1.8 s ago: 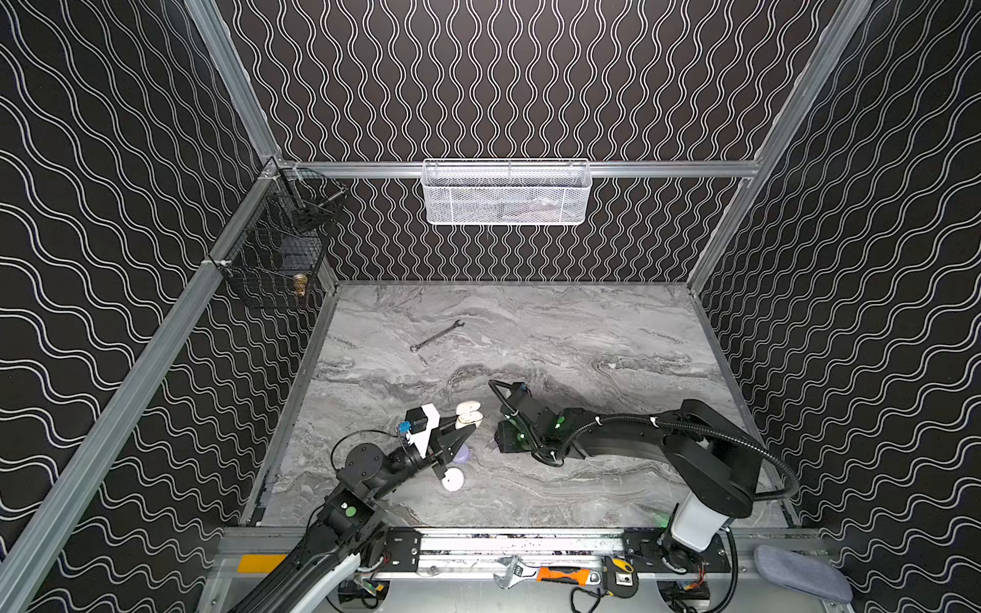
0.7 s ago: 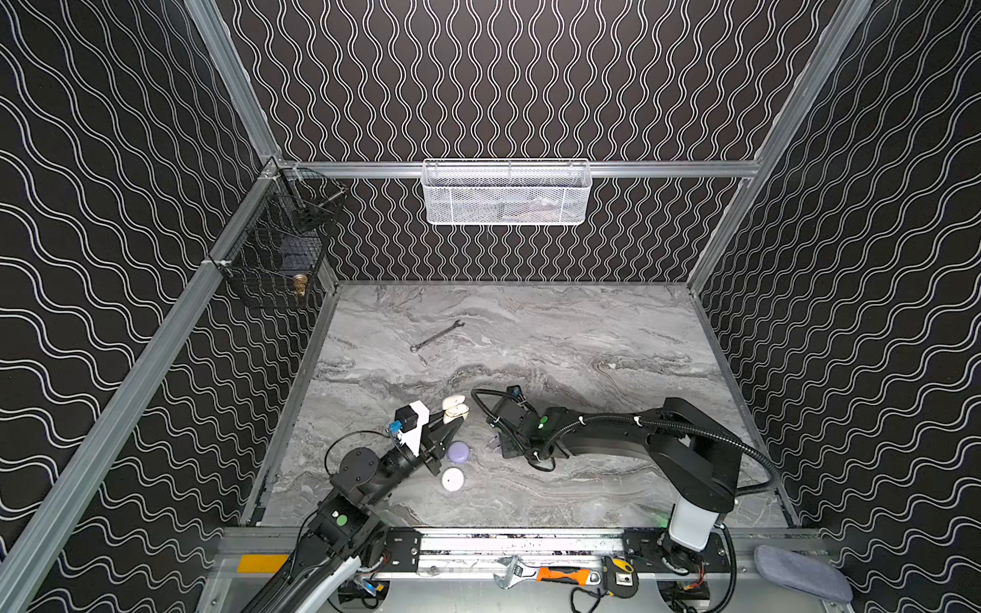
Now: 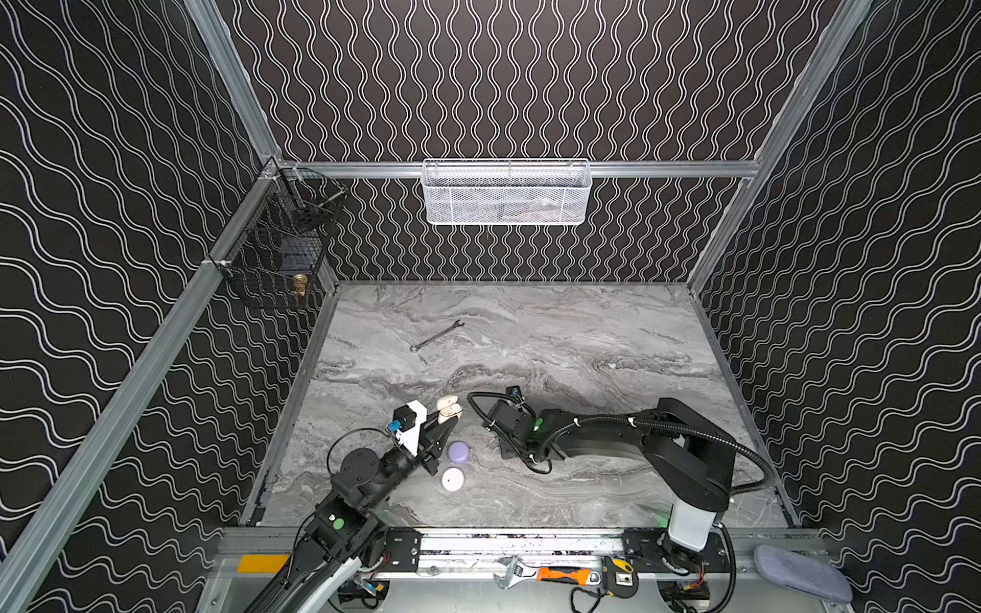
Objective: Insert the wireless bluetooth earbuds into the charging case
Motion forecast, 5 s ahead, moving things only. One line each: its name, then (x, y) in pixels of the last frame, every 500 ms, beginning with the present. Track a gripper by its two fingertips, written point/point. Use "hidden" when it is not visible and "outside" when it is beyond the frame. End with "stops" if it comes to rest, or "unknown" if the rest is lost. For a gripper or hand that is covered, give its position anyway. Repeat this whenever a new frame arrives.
cream charging case: (449, 406) (454, 408) (455, 402) (454, 395) (435, 391) (431, 388) (429, 385) (429, 385) (431, 386) (429, 386) (452, 398)
cream earbud: hidden hidden hidden (478, 383) (435, 381) (434, 377) (430, 378) (428, 380) (431, 386) (432, 387) (454, 403)
robot's left gripper: (449, 412)/(455, 417) (455, 413)/(460, 419) (458, 405)/(464, 411) (455, 399)/(460, 407) (442, 392)/(448, 399) (438, 390)/(444, 397) (435, 388)/(442, 395) (435, 389)/(442, 395) (435, 391)/(442, 397) (432, 390)/(439, 396) (455, 405)/(461, 412)
robot's right gripper: (510, 438)/(517, 436) (512, 433)/(518, 432) (511, 388)/(516, 387) (478, 383)/(485, 380) (436, 383)/(443, 379) (436, 376)/(443, 373) (431, 380)/(437, 377) (428, 381)/(434, 379) (432, 390)/(437, 387) (428, 395)/(443, 388) (468, 373)/(483, 366)

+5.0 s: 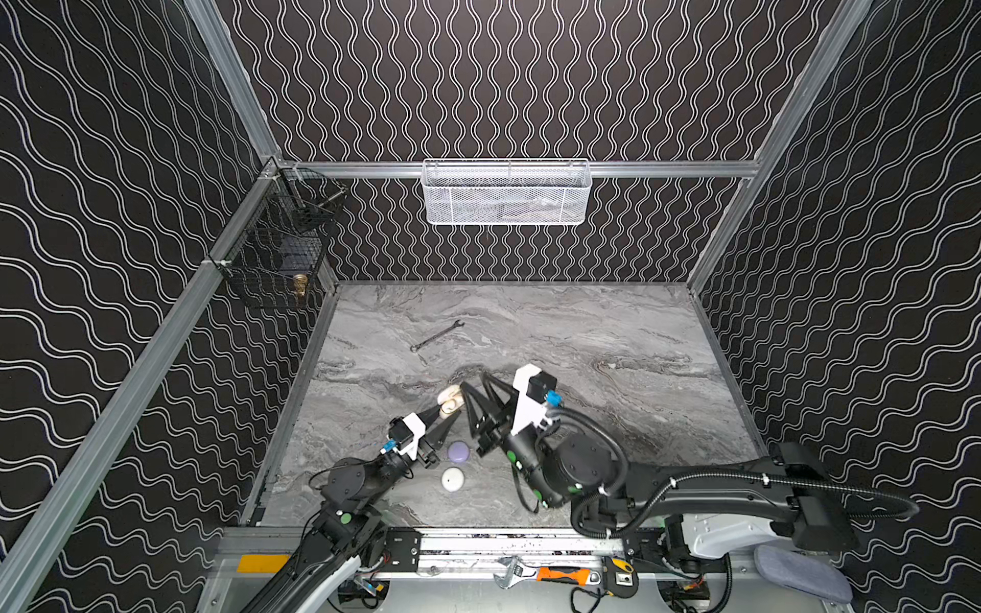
cream charging case: (451, 398) (477, 398) (486, 396) (485, 401) (480, 403) (486, 409) (489, 414) (481, 390) (463, 363) (473, 383) (475, 380)
cream earbud: (452, 403) (479, 402) (487, 399) (486, 404) hidden (486, 408) hidden hidden hidden hidden hidden
robot's left gripper: (453, 403)/(459, 410) (480, 394)/(485, 403) (484, 398)/(488, 406) (484, 405)/(488, 413) (483, 402)/(486, 411) (489, 416)/(491, 425) (489, 420)/(491, 430) (487, 409)/(490, 418) (463, 371)/(468, 372) (473, 388)/(478, 387) (471, 385)/(484, 384)
robot's right gripper: (465, 380)/(482, 372) (497, 355)/(503, 351) (503, 389)/(504, 388) (485, 398)/(485, 397) (477, 398)/(478, 395) (499, 375)/(502, 372) (487, 390)/(489, 386) (493, 404)/(495, 399) (529, 365)/(537, 360) (528, 395)/(541, 391) (523, 417)/(543, 409)

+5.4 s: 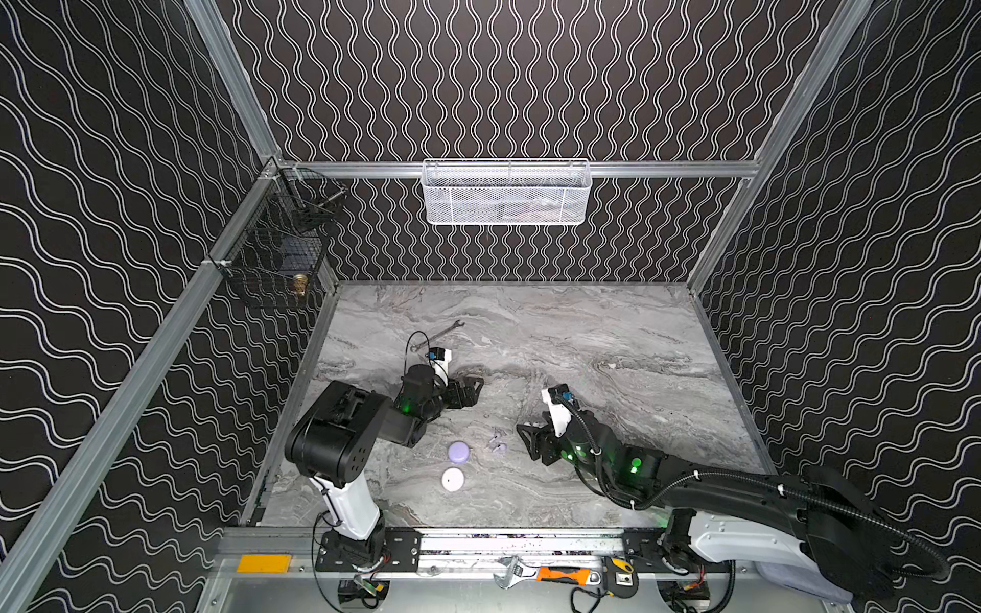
purple charging case: (458, 452) (458, 452) (458, 452) hidden hidden hidden hidden hidden (477, 394) (492, 366) (499, 365)
robot's left gripper: (455, 381)/(481, 380) (422, 316)/(454, 313) (390, 329)/(425, 324) (379, 334)/(415, 327) (383, 335)/(418, 328) (385, 335)/(420, 328) (386, 335)/(420, 328) (392, 323)/(425, 319) (417, 329)/(441, 331) (441, 345)/(455, 353) (485, 364)/(495, 378)
robot's right gripper: (518, 426)/(541, 413) (478, 400)/(501, 383) (471, 418)/(488, 397) (444, 457)/(458, 432) (447, 458)/(463, 438) (449, 461)/(464, 443) (449, 463)/(462, 447) (452, 448)/(464, 433) (470, 389)/(481, 370) (486, 375)/(498, 355) (492, 376)/(502, 356)

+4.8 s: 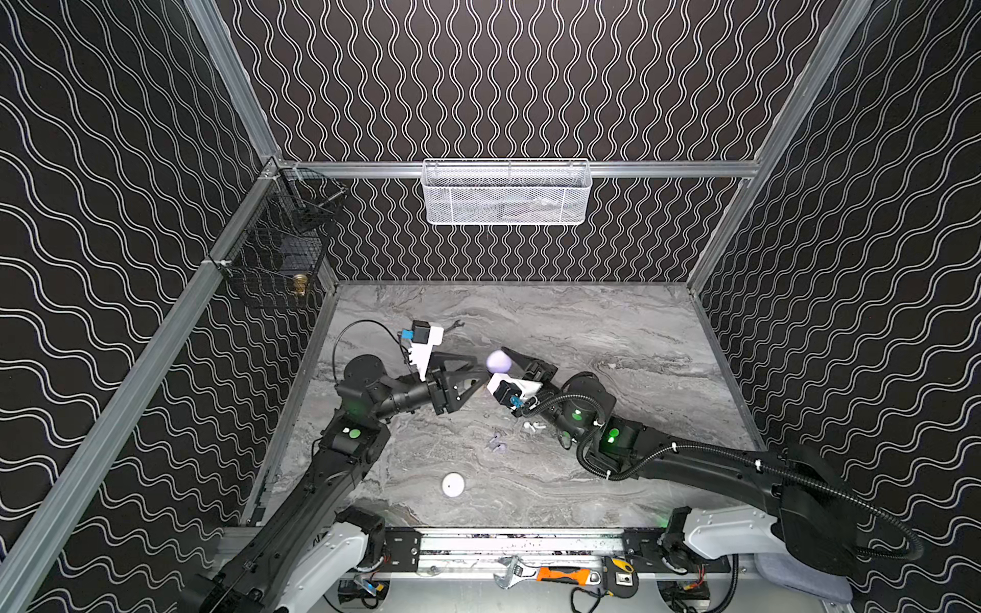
purple charging case: (500, 362) (498, 371) (489, 366) (486, 366) (488, 366) (488, 381) (490, 398) (493, 400) (494, 399) (486, 395) (473, 388)
robot's left gripper: (476, 360)/(486, 374) (482, 365)/(494, 378) (485, 366)/(494, 375) (483, 363)/(493, 372) (486, 367)/(490, 370) (484, 375)/(487, 380) (490, 399)/(492, 406) (492, 400)/(493, 407) (492, 405)/(493, 412) (478, 373)/(481, 379) (465, 383)/(468, 389)
robot's right gripper: (491, 369)/(501, 350) (489, 379)/(499, 359) (481, 375)/(490, 355) (478, 376)/(486, 356) (479, 375)/(487, 354) (493, 395)/(509, 364) (511, 409)/(525, 381) (500, 402)/(509, 382) (506, 380)/(518, 363) (541, 350)/(561, 339) (526, 407)/(540, 403)

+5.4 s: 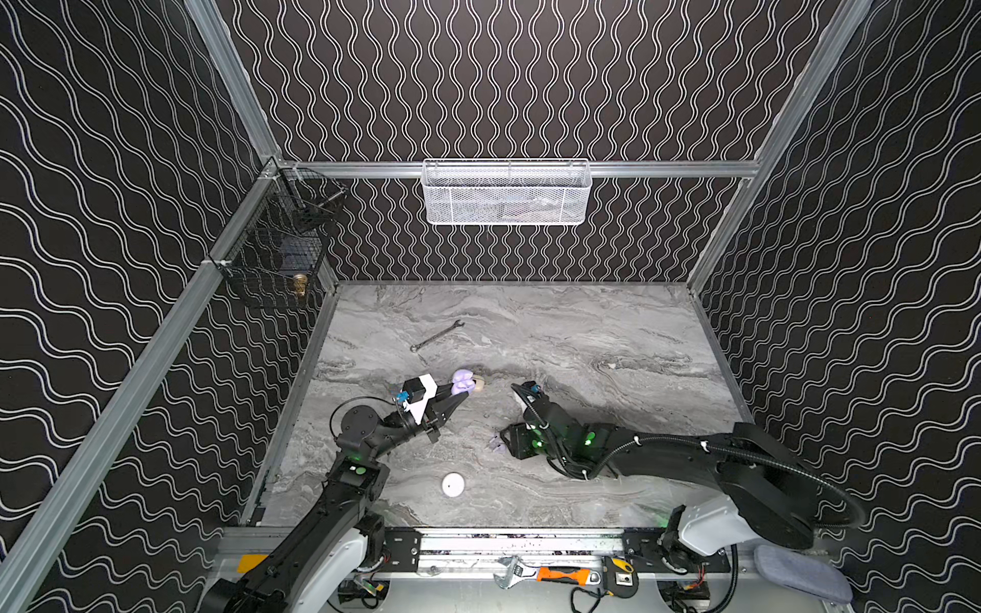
robot's right gripper: (500, 434)/(516, 429) (492, 444)/(510, 436) (491, 448)/(509, 439) (497, 449)/(514, 442) (495, 448)/(509, 442) (500, 448)/(510, 444) (499, 446)/(506, 443) (498, 446)/(507, 442) (501, 444)/(505, 442) (517, 413)/(522, 412) (498, 386)/(503, 384)

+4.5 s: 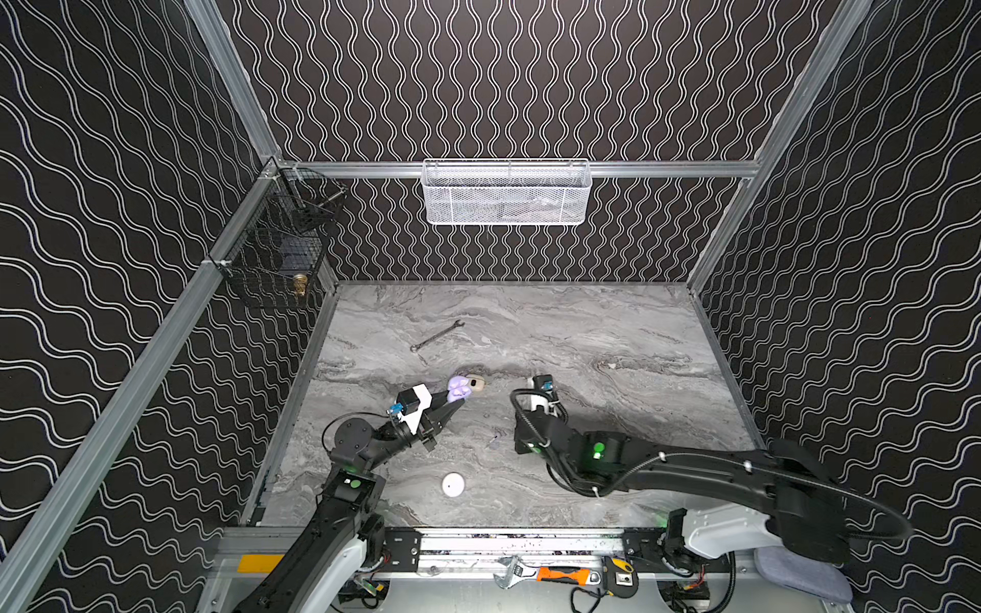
purple earbud: hidden hidden (469, 386) (458, 390) (456, 393) stops
robot's right gripper: (517, 413)/(522, 412) (498, 386)/(503, 384) (470, 387)/(475, 385) (460, 389)/(465, 386) (459, 392)/(464, 390) (457, 396)/(463, 393) (452, 406)/(466, 399) (493, 410)/(517, 398) (499, 421)/(519, 417) (486, 440)/(504, 436) (478, 439)/(495, 435)

